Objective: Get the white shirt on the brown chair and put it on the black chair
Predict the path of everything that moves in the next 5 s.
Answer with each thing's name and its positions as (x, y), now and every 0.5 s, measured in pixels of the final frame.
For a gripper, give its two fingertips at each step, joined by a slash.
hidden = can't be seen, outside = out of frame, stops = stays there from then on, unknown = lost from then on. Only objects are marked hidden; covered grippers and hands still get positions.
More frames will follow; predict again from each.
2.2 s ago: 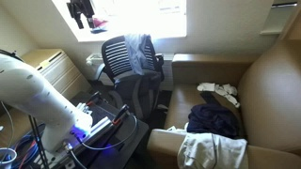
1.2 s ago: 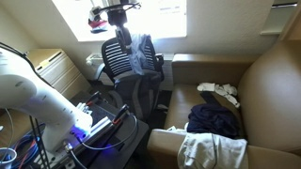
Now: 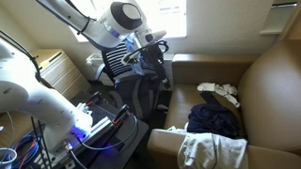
white shirt: (213, 152) (213, 152) (213, 152) (213, 152) (213, 152) (213, 152) (212, 152) (211, 152) (207, 145) (195, 137) (181, 124)
gripper: (169, 86)/(168, 82) (187, 124)/(179, 117) (189, 124)/(177, 116) (191, 139)/(175, 129) (191, 140)/(172, 132) (211, 156)/(190, 146) (204, 149)/(186, 139) (201, 148)/(192, 142) (198, 132)/(196, 131) (185, 93)/(183, 93) (173, 108)/(171, 108)

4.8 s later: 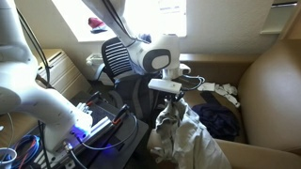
white shirt: (187, 137) (173, 105) (158, 74) (141, 48) (113, 49) (106, 53) (100, 54) (98, 54) (103, 51) (106, 51) (109, 53)
gripper: (173, 106)/(171, 105) (172, 87)/(171, 86) (160, 44)/(159, 44) (122, 13)/(120, 12) (109, 20)/(108, 19) (82, 26)/(81, 25) (74, 29)/(72, 28) (75, 21)/(74, 21) (81, 13)/(79, 13) (85, 13)/(83, 14) (85, 16)/(84, 17)

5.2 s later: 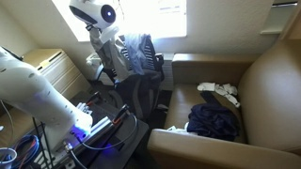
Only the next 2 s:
white shirt: (110, 53) (110, 48) (111, 44) (118, 60) (126, 79)
gripper: (93, 26)/(92, 27) (102, 29)/(102, 30) (97, 12)/(96, 15) (97, 11)/(95, 15) (97, 12)/(95, 21)

